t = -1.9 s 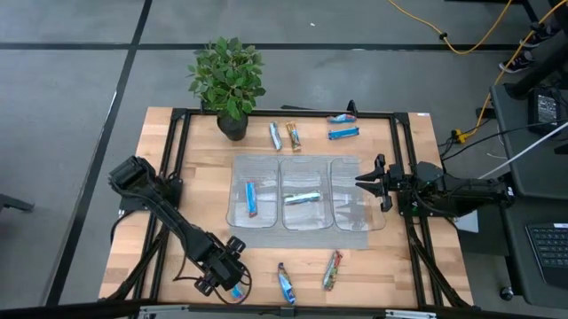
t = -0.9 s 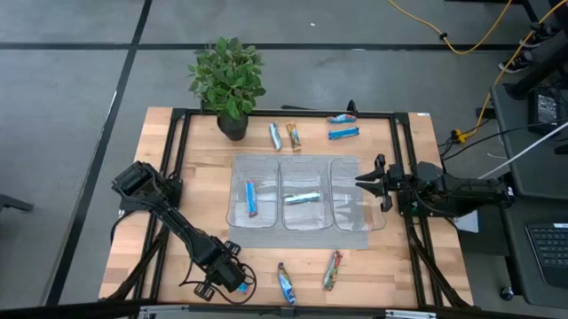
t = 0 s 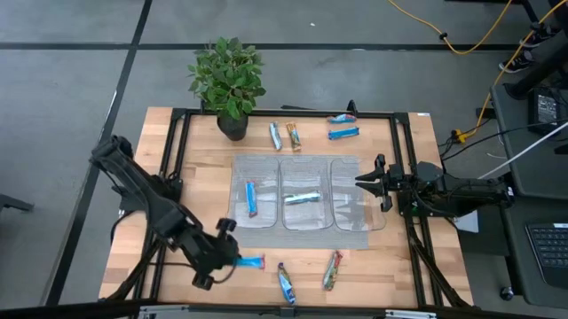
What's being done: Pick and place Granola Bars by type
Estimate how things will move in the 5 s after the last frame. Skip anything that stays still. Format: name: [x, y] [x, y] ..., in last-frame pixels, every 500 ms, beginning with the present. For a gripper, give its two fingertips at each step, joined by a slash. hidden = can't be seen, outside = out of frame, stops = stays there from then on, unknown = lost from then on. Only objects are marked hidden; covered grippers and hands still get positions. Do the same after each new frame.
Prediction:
blue granola bar with pink ends: [248, 262] [256, 228] [257, 187] [259, 178] [260, 168] [262, 159] [261, 176] [257, 183] [257, 191] [257, 191] hidden
robot's left gripper: [235, 262]/[235, 262] [245, 232]/[245, 232] [246, 196]/[246, 196] [230, 162]/[230, 162] [238, 162]/[238, 162] [254, 168]/[254, 169] [255, 187]/[255, 187] [252, 194]/[252, 194] [251, 193]/[254, 198] [263, 191]/[267, 200] [283, 197]/[281, 209]

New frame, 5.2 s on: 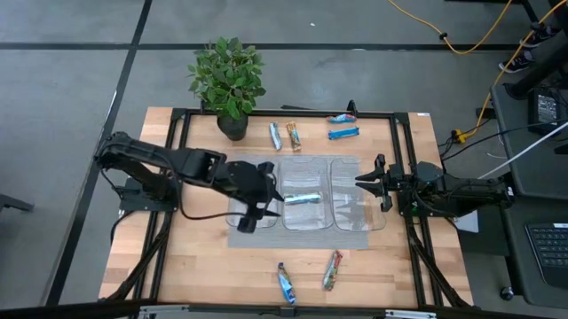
blue and white granola bar: [286, 284] [286, 284] [286, 284] [286, 284] [286, 284] [287, 284] [288, 284] [290, 283] [301, 269] [311, 249] [293, 217]
robot's left gripper: [283, 203]/[280, 215] [278, 224]/[272, 235] [287, 237]/[280, 248] [287, 251]/[278, 264] [287, 261]/[279, 273] [288, 270]/[281, 281] [287, 271]/[283, 278] [284, 276]/[284, 276] [298, 263]/[298, 263] [300, 237]/[300, 237] [274, 203]/[274, 203]

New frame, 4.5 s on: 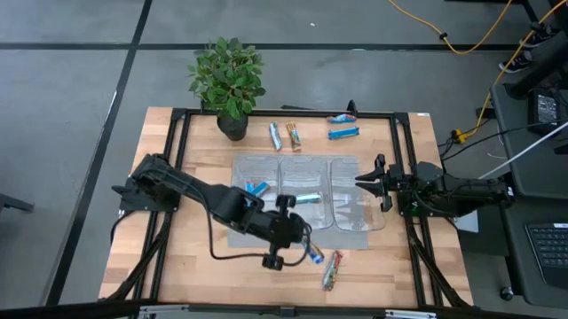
blue and white granola bar: [311, 249] [293, 217] [286, 191] [294, 173] [297, 163] [299, 160] [302, 158] [303, 158] [305, 156] [310, 153] [315, 150]
robot's left gripper: [300, 237]/[300, 237] [274, 203]/[274, 203] [275, 182]/[274, 182] [287, 166]/[287, 166] [287, 158]/[287, 158] [288, 158]/[288, 158] [293, 155]/[293, 155] [294, 155]/[294, 155] [294, 155]/[294, 155] [294, 155]/[294, 155] [294, 151]/[294, 159]
robot's right gripper: [356, 184]/[355, 179] [356, 184]/[355, 179] [356, 183]/[356, 178] [369, 165]/[368, 161] [375, 156]/[375, 151] [348, 160]/[347, 155] [321, 173]/[318, 157] [309, 172]/[306, 153] [307, 168]/[305, 154] [306, 162]/[306, 157] [311, 159]/[311, 155]

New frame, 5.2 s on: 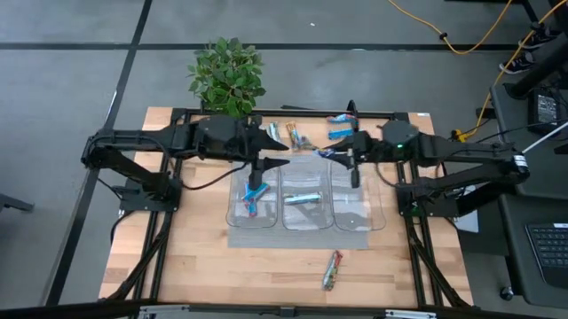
blue and white granola bar: [317, 149] [349, 150] [359, 166] [363, 184] [361, 190] [355, 195] [345, 199] stops
robot's left gripper: [289, 151]/[290, 161] [287, 154]/[288, 164] [286, 153]/[287, 164] [287, 155]/[288, 165] [290, 158]/[291, 168] [291, 158]/[292, 168] [291, 159]/[292, 169] [291, 162]/[291, 172] [288, 167]/[288, 177] [284, 178]/[283, 188] [282, 185]/[280, 195]
robot's right gripper: [323, 155]/[323, 150] [359, 152]/[359, 148] [367, 176]/[368, 173] [360, 186]/[361, 183] [357, 193]/[358, 189] [355, 201]/[357, 196] [353, 206]/[356, 197] [361, 228]/[355, 216] [362, 261]/[348, 250] [341, 266]/[328, 252] [336, 269]/[324, 255]

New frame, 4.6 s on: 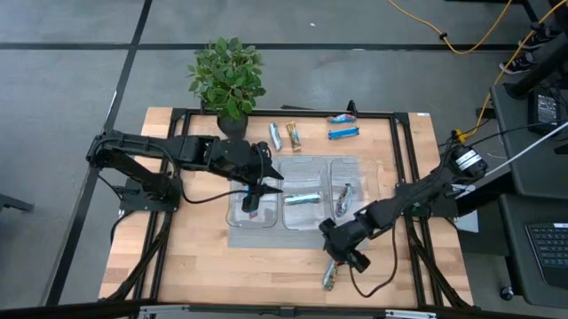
green and red granola bar: [332, 270] [332, 270] [332, 270] [332, 270] [333, 270] [336, 264] [337, 240] [344, 209] [348, 182] [341, 173] [320, 167]
robot's left gripper: [283, 181]/[282, 191] [282, 185]/[280, 195] [282, 187]/[279, 198] [281, 193]/[278, 203] [281, 193]/[278, 203] [279, 194]/[277, 204] [278, 197]/[276, 207] [279, 194]/[277, 204] [285, 183]/[285, 194] [289, 176]/[290, 187] [296, 170]/[296, 182]
robot's right gripper: [337, 265]/[324, 251] [338, 271]/[326, 257] [341, 271]/[328, 259] [338, 266]/[333, 261] [342, 261]/[340, 259] [344, 260]/[343, 258] [348, 232]/[347, 230] [355, 199]/[354, 197] [357, 176]/[357, 173] [345, 167]/[344, 164] [320, 162]/[319, 160]

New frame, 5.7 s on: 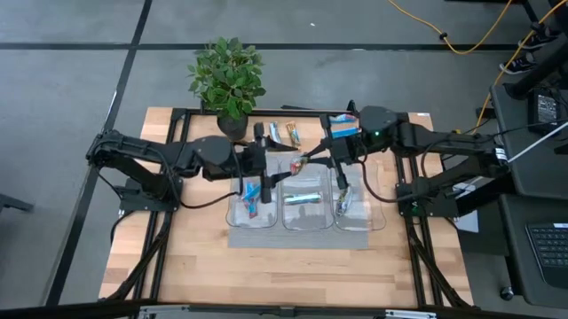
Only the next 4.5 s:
green and red granola bar: [299, 164] [296, 159] [295, 158] [278, 164] [263, 169] [258, 181] [258, 190] [255, 192] [253, 190] hidden
robot's left gripper: [298, 150]/[300, 169] [299, 155]/[300, 161] [297, 156]/[297, 157] [283, 162]/[283, 162] [269, 170]/[269, 170] [260, 181]/[260, 181] [267, 196]/[267, 196] [262, 201]/[262, 201] [262, 197]/[262, 197] [262, 195]/[263, 198]
robot's right gripper: [299, 162]/[299, 161] [298, 163]/[298, 161] [301, 160]/[300, 150] [324, 151]/[323, 141] [329, 153]/[329, 143] stops

